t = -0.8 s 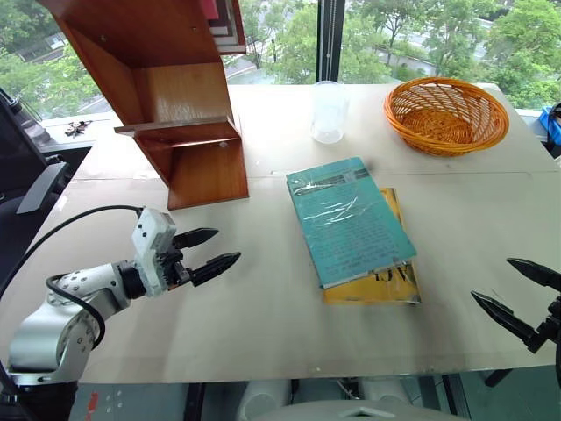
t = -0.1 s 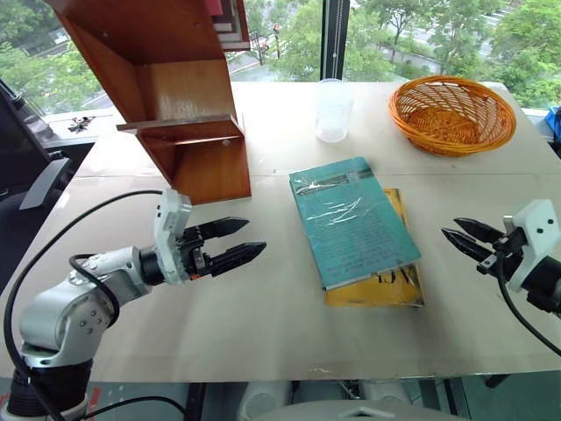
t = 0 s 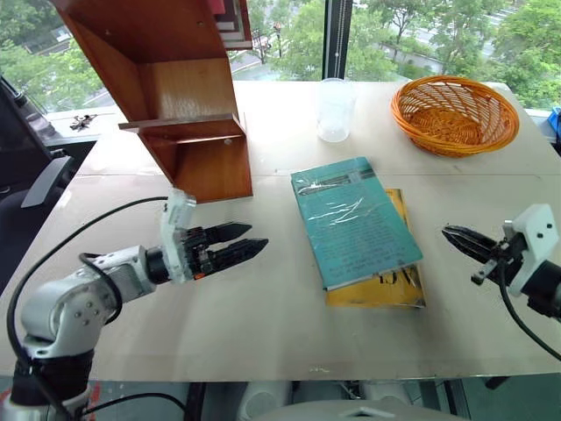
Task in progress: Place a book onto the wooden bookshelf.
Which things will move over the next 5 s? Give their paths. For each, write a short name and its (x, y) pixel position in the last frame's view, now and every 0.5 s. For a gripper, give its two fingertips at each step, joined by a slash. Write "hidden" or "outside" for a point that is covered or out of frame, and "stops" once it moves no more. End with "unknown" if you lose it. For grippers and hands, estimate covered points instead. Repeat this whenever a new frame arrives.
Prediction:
teal plastic-wrapped book: (352, 222) (352, 222) (348, 207) (325, 130) (303, 53) (248, 31) (223, 63) (198, 96) (198, 103) (206, 103) (196, 101)
left gripper: (269, 240)/(252, 226) (295, 225)/(281, 229) (314, 201)/(302, 214) (304, 134)/(293, 136) (293, 68)/(284, 58) (242, 58)/(236, 38) (241, 115)/(233, 86) (240, 173)/(230, 134) (298, 203)/(281, 183) (334, 145)/(327, 144) (313, 95)/(310, 101)
right gripper: (441, 231)/(445, 226) (435, 270)/(457, 235) (430, 291)/(464, 239) (421, 275)/(453, 224) (412, 259)/(442, 209) (419, 247)/(448, 197) (436, 245)/(461, 191) (453, 242)/(473, 185) (500, 254)/(522, 197) outside (452, 242)/(487, 183)

